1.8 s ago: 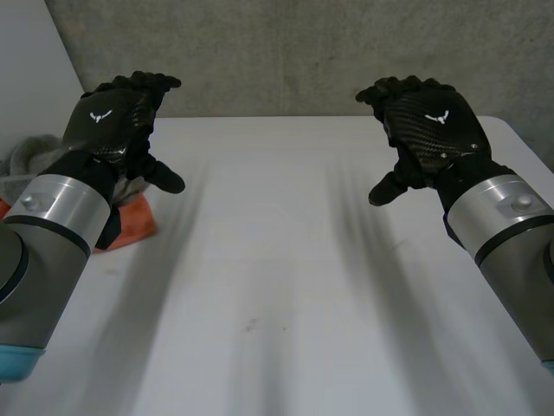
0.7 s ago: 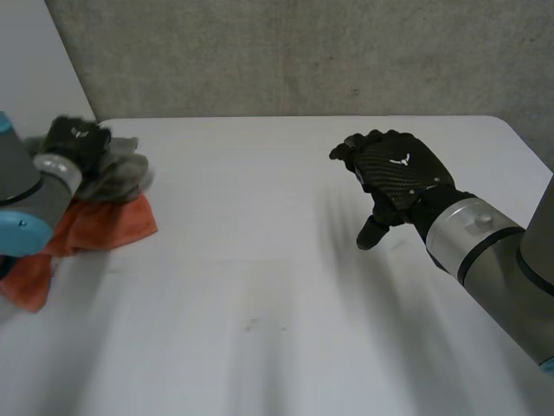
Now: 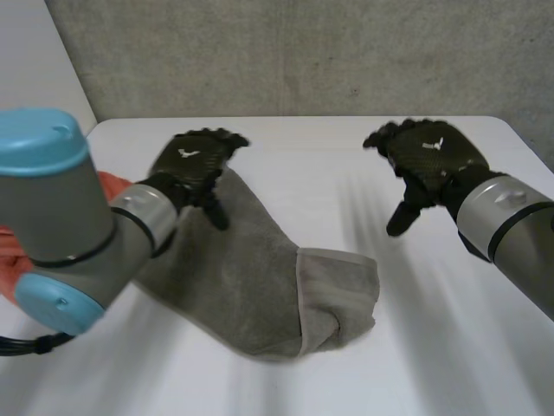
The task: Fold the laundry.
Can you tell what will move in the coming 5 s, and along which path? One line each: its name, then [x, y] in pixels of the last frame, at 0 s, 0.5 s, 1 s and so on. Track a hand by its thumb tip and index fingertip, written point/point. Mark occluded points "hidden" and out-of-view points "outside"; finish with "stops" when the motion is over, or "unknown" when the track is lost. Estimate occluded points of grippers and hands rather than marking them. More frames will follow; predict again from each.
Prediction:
grey towel: [251, 277] [245, 264] [238, 251] [244, 244] [255, 243] [277, 158] [299, 73] [305, 132] [307, 226] [310, 243] [311, 243]
left robot hand: [224, 225]/[247, 143] [190, 264]/[219, 187] [155, 302]/[191, 231] [164, 286]/[194, 225] [153, 248]/[162, 232] outside outside outside [180, 281]/[196, 251] [175, 277]/[193, 248] [169, 271]/[186, 243]
right robot hand: [392, 231]/[364, 145] [351, 265]/[326, 211] [310, 299]/[288, 277] [357, 284]/[333, 252] [367, 267]/[349, 239] outside outside outside [425, 261]/[369, 210] [406, 270]/[362, 237] [415, 275]/[376, 247]

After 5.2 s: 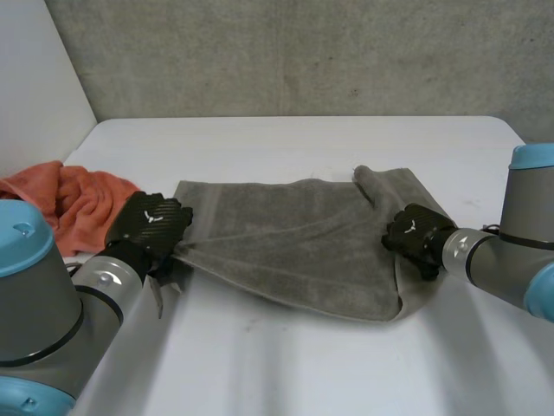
grey towel: [310, 243] [320, 234] [329, 205] [332, 210] [333, 188] [321, 86] [310, 233] [322, 269] [319, 250] [315, 246] [312, 246]
left robot hand: [166, 269]/[182, 241] [165, 285]/[180, 256] [124, 238]/[140, 202] [116, 199]/[132, 166] [148, 162]/[160, 138] [136, 120]/[145, 94] [152, 280]/[167, 258] [158, 263]/[174, 237] [168, 224]/[183, 185] [161, 236]/[180, 177] [136, 253]/[158, 189]
right robot hand: [427, 276]/[388, 244] [479, 254]/[457, 231] outside outside [530, 138]/[514, 116] [519, 87]/[506, 64] [496, 270]/[469, 246] [514, 271]/[481, 238] [474, 225]/[452, 170] [469, 268]/[442, 203] [467, 289]/[439, 223]

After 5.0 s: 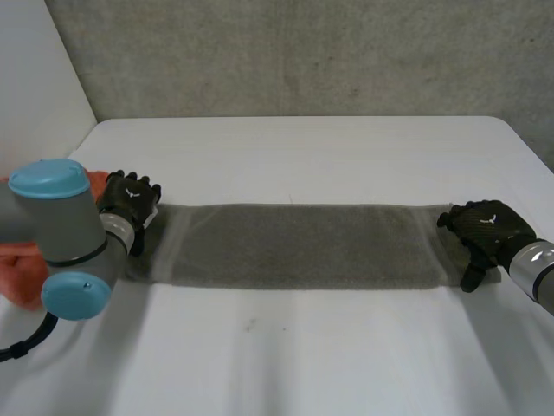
grey towel: [312, 246] [312, 246] [403, 257] [361, 259] [325, 261] [322, 263] [316, 269] stops
left robot hand: [136, 253]/[158, 189] [139, 250]/[159, 183] [136, 242]/[154, 170] [171, 239]/[192, 162] [218, 241]/[245, 164] [247, 246]/[275, 167] [228, 231]/[247, 147] [242, 245]/[257, 161] [279, 302]/[293, 226] [277, 284]/[299, 203] [282, 244]/[320, 154]
right robot hand: [467, 289]/[439, 223] [465, 277]/[454, 251] outside [410, 235]/[373, 196] [347, 293]/[304, 244] [390, 308]/[362, 261] [320, 300]/[286, 243] [332, 282]/[299, 206] [348, 300]/[325, 235] [359, 304]/[333, 234] [368, 322]/[348, 248]

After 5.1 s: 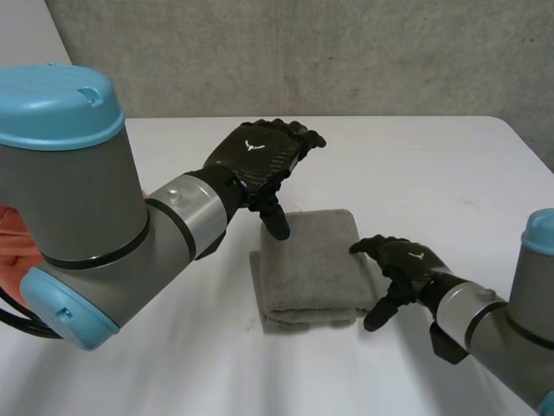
grey towel: [314, 271] [314, 271] [314, 271] [314, 271] [314, 268] [339, 244] [465, 184] [525, 190] [525, 192] stops
left robot hand: [283, 236]/[324, 144] [280, 246]/[321, 156] [279, 251]/[319, 162] [278, 254]/[317, 166] [276, 255]/[315, 168] [271, 250]/[308, 164] [268, 236]/[306, 149] [274, 233]/[310, 146] [221, 211]/[247, 128] [167, 190]/[184, 110] [102, 188]/[113, 137]
right robot hand: [370, 326]/[351, 250] [367, 328]/[353, 259] [380, 308]/[370, 245] [378, 313]/[369, 256] [368, 290]/[362, 255] [391, 235]/[382, 210] [517, 180]/[512, 158] outside outside [370, 205]/[338, 133] [363, 276]/[322, 203]

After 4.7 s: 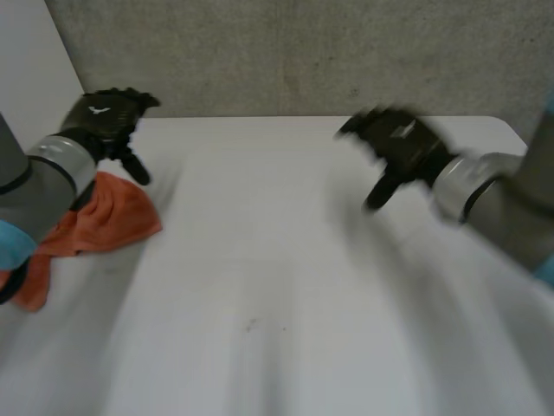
orange towel: [66, 225] [66, 225] [163, 251] [260, 277] [260, 277] [261, 283] [261, 283] [263, 281] [265, 279] [264, 258] [281, 232]
left robot hand: [145, 181]/[158, 103] [73, 193]/[83, 160] [159, 223]/[177, 169] [222, 246]/[246, 165] [158, 279]/[186, 206] [164, 292]/[191, 221] [168, 302]/[185, 265] [162, 290]/[175, 264] [153, 273]/[165, 251] [143, 222]/[154, 203] [158, 192]/[167, 173]
right robot hand: [370, 205]/[338, 133] [357, 323]/[312, 250] [386, 315]/[347, 241] [404, 296]/[370, 221] [317, 368]/[282, 284] [328, 303]/[305, 264] [353, 350]/[323, 304] [344, 372]/[315, 309] [325, 387]/[299, 306] [363, 295]/[344, 256] [445, 188]/[410, 162]

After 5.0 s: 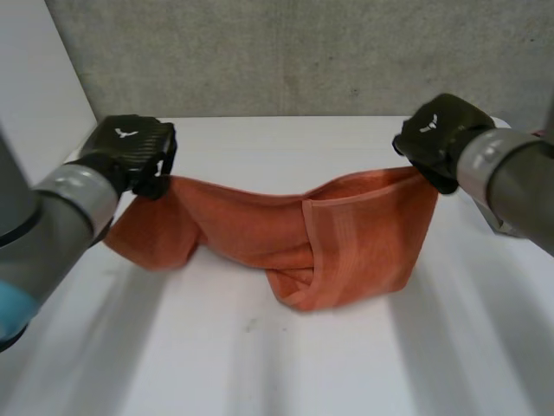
orange towel: [281, 232] [293, 223] [304, 216] [306, 220] [302, 208] [300, 196] [305, 185] [296, 74] [285, 155] [289, 261] [297, 259]
left robot hand: [158, 192]/[167, 173] [171, 218]/[182, 198] [181, 235]/[193, 214] [176, 214]/[187, 191] [168, 176]/[178, 152] [156, 149]/[166, 126] [140, 140]/[150, 120] outside [144, 222]/[154, 199] [99, 323]/[122, 298] [135, 246]/[150, 224]
right robot hand: [445, 188]/[410, 162] [433, 226]/[395, 197] [425, 264]/[387, 226] [430, 296]/[409, 232] [441, 279]/[427, 239] [457, 237]/[445, 211] [477, 154]/[461, 131] outside [426, 212]/[398, 184] [478, 325]/[433, 299] [464, 272]/[432, 247]

